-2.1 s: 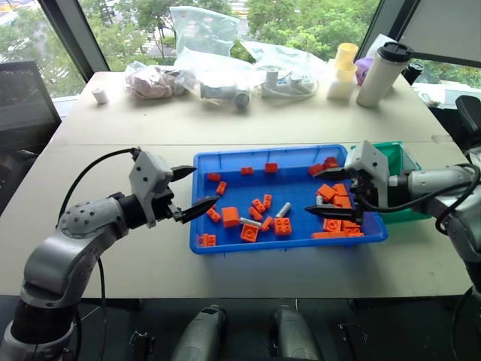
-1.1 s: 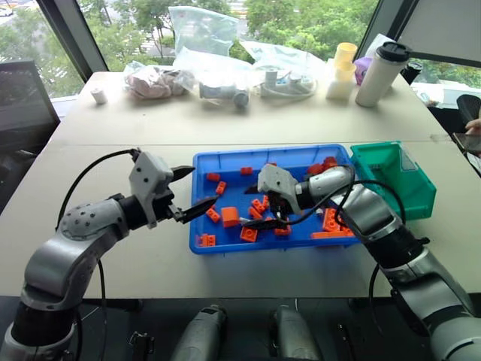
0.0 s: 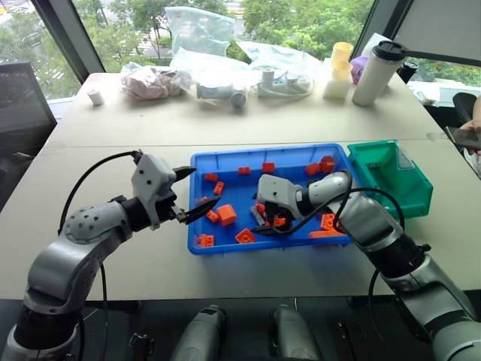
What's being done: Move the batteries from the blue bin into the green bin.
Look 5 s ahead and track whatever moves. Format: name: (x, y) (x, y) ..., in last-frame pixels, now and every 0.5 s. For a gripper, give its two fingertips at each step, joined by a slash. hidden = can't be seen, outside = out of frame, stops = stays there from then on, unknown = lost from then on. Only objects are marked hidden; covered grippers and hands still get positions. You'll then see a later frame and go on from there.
gray battery: (258, 216) (257, 215) (257, 216) (261, 208) (304, 164) (380, 165) (374, 178) hidden hidden hidden hidden
gray battery: hidden hidden hidden hidden (285, 208) (282, 207) (282, 207) (284, 207) (282, 206) (284, 204) (303, 189)
left gripper: (197, 168)/(222, 196) (198, 169)/(223, 196) (198, 170)/(224, 197) (200, 172)/(225, 199) (202, 171)/(226, 199) (210, 167)/(231, 196) (211, 169)/(232, 198) (210, 169)/(231, 198) stops
right gripper: (253, 198)/(250, 230) (251, 204)/(248, 223) (256, 210)/(253, 226) (262, 204)/(259, 215) (305, 159)/(302, 167) (382, 150)/(375, 162) (370, 133)/(348, 157) (298, 183)/(286, 211) (287, 191)/(280, 217) (281, 194)/(278, 211) (300, 184)/(297, 192)

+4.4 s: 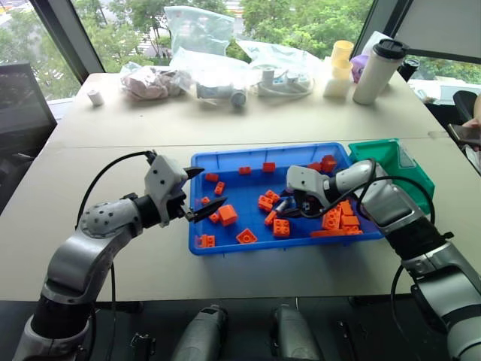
gray battery: (283, 206) (290, 194) (355, 169) hidden hidden (375, 163) (375, 163) (375, 163) (375, 163) (373, 163) (371, 162)
gray battery: hidden (318, 203) (318, 203) (318, 203) (320, 204) (319, 203) (314, 203) (307, 202) (299, 202) (319, 195) (352, 183)
right gripper: (280, 195)/(277, 214) (286, 190)/(284, 197) (356, 164)/(351, 172) (374, 141)/(358, 163) (341, 164)/(319, 192) (319, 193)/(299, 218) (312, 197)/(295, 220) (308, 196)/(294, 214) (304, 195)/(294, 209) (333, 183)/(321, 196) (372, 161)/(353, 180)

